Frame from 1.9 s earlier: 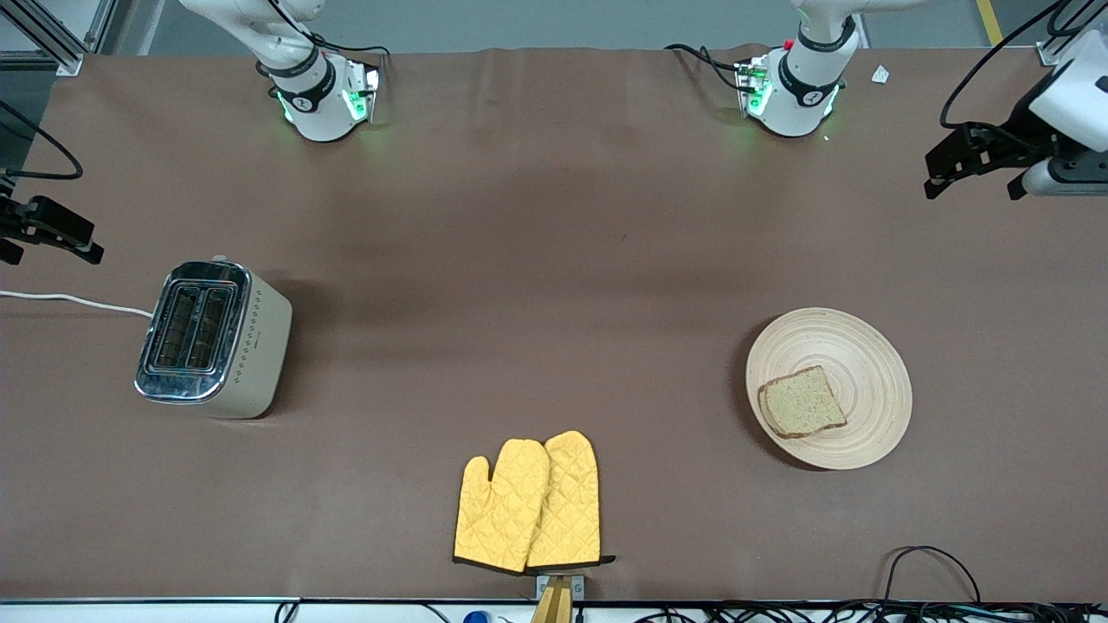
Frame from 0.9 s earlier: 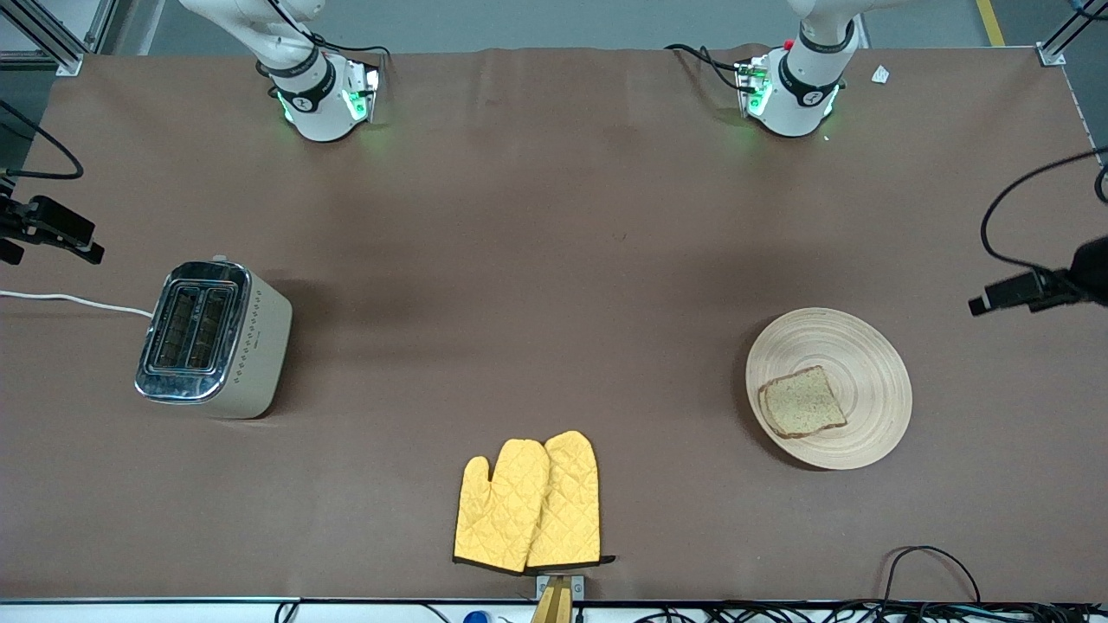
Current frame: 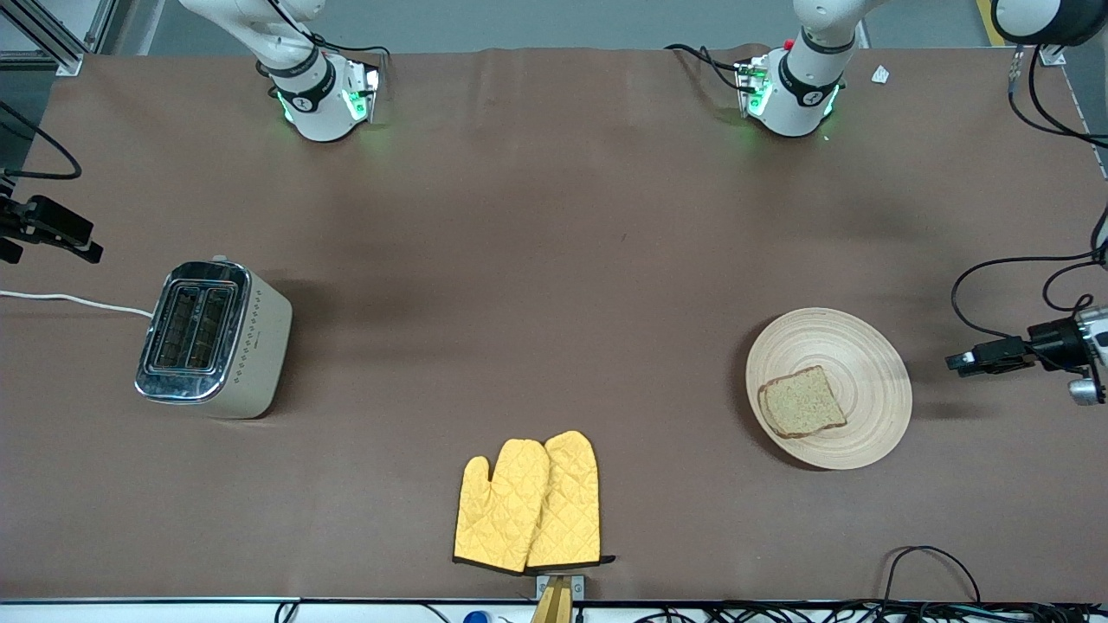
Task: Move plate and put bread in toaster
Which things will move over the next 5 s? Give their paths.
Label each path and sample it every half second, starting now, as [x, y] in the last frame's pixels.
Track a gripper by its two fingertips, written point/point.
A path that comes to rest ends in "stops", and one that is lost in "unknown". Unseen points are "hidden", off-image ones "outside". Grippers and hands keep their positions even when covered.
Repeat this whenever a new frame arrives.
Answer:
round wooden plate: [829, 388] [829, 388] [829, 388] [819, 388] [774, 389] [666, 376] [561, 361] [526, 353] [526, 347] stops
slice of bread: [802, 401] [802, 401] [802, 401] [789, 402] [740, 402] [629, 385] [525, 371] [493, 362] [494, 355] stops
robot's left gripper: [949, 365]/[959, 372] [920, 376]/[923, 381] [896, 381]/[897, 384] [880, 386]/[880, 387] [837, 395]/[837, 396] [723, 386]/[724, 388] [601, 374]/[602, 376] [583, 367]/[584, 368] [574, 357]/[577, 358] [586, 368]/[601, 376] [710, 419]/[736, 417]
robot's right gripper: [21, 256]/[96, 256] [3, 244]/[76, 248] [5, 241]/[77, 244] outside/[70, 230] outside/[61, 221] outside/[67, 223] outside/[70, 236] [60, 264]/[125, 265] [199, 318]/[252, 317] [273, 327]/[320, 331] [373, 334]/[419, 343]

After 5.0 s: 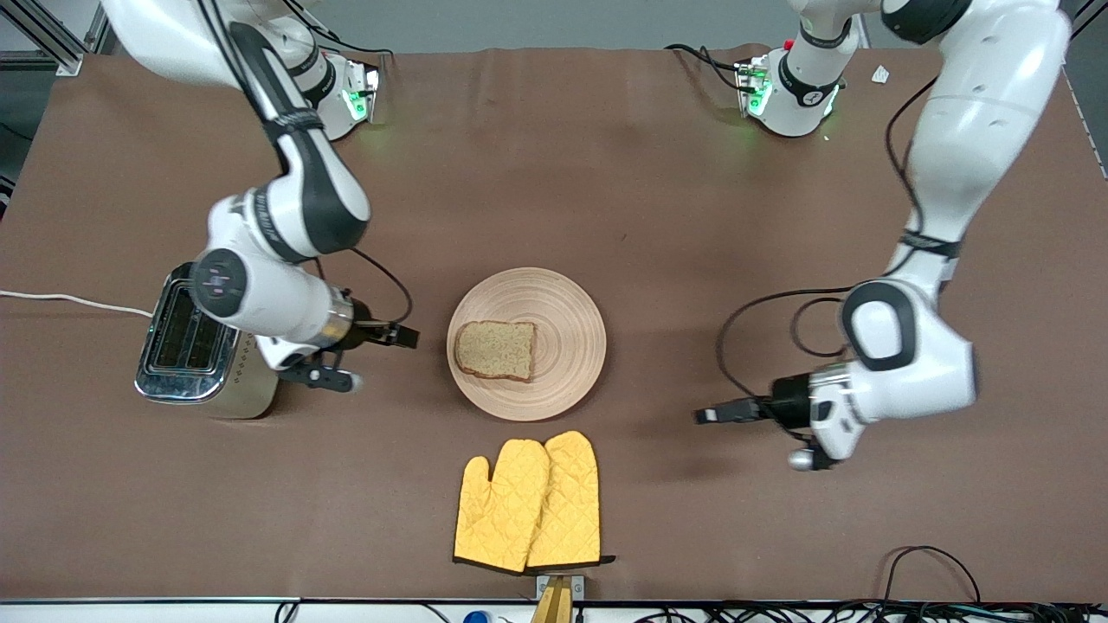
slice of bread: [495, 350] [495, 350] [495, 350] [495, 350] [495, 350] [495, 350] [495, 350] [497, 350] [496, 352] [461, 348] [367, 325]
robot's left gripper: [702, 418]/[727, 415] [840, 402]/[881, 405] [915, 331]/[978, 335] [968, 225]/[1043, 226] [967, 189]/[1042, 189] [962, 190]/[1037, 191] [956, 192]/[1031, 193] [940, 205]/[1015, 207] stops
robot's right gripper: [369, 334]/[415, 342] [420, 331]/[464, 341] [434, 329]/[474, 339] [449, 331]/[478, 338] [448, 337]/[476, 343] [450, 338]/[475, 343] [454, 336]/[478, 342] [461, 338]/[474, 341] [468, 342]/[470, 343] [451, 335]/[453, 335] [364, 293]/[366, 293]

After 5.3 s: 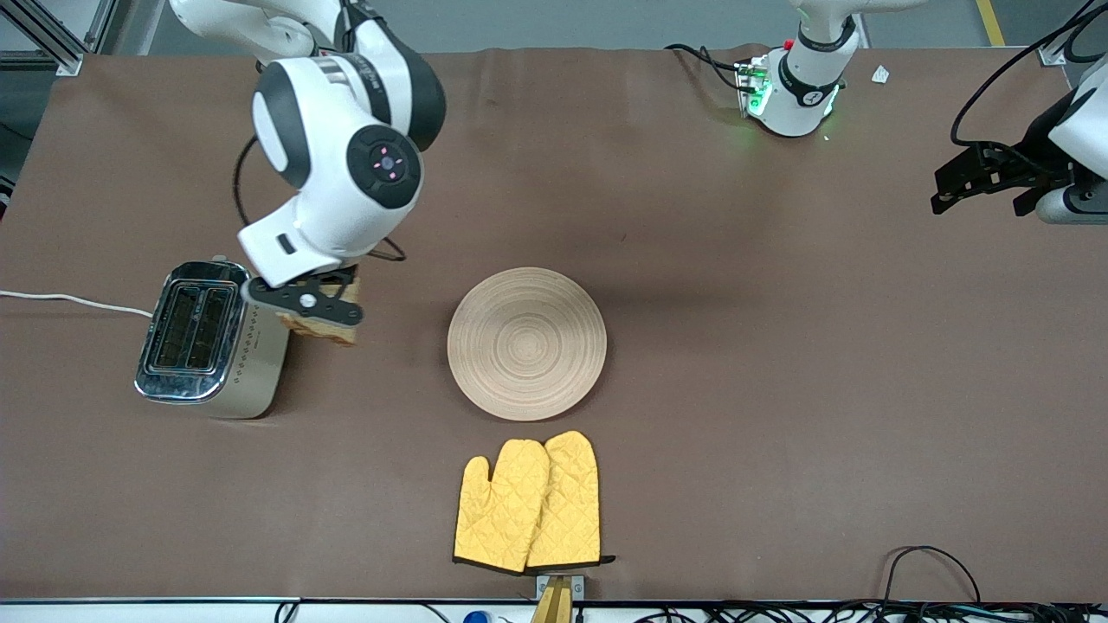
slice of bread: [320, 313] [257, 320] [194, 326] [148, 330] [160, 330] [172, 329] [179, 335] [196, 335] stops
robot's left gripper: [937, 207]/[1012, 209] [938, 207]/[1013, 209] [938, 207]/[1013, 209] [938, 207]/[1013, 209] [938, 207]/[1013, 209] [938, 207]/[1013, 209] [939, 211]/[1014, 213] [932, 213]/[1006, 216] [934, 212]/[1009, 215] [935, 207]/[1011, 210] [919, 194]/[997, 195]
robot's right gripper: [283, 277]/[285, 277] [130, 287]/[133, 288] [125, 310]/[128, 310] [130, 312]/[133, 313] [138, 310]/[141, 311] [161, 308]/[162, 308] [167, 312]/[169, 313] [164, 308]/[204, 326] [137, 284]/[197, 322] [79, 277]/[146, 304] [19, 283]/[101, 288]

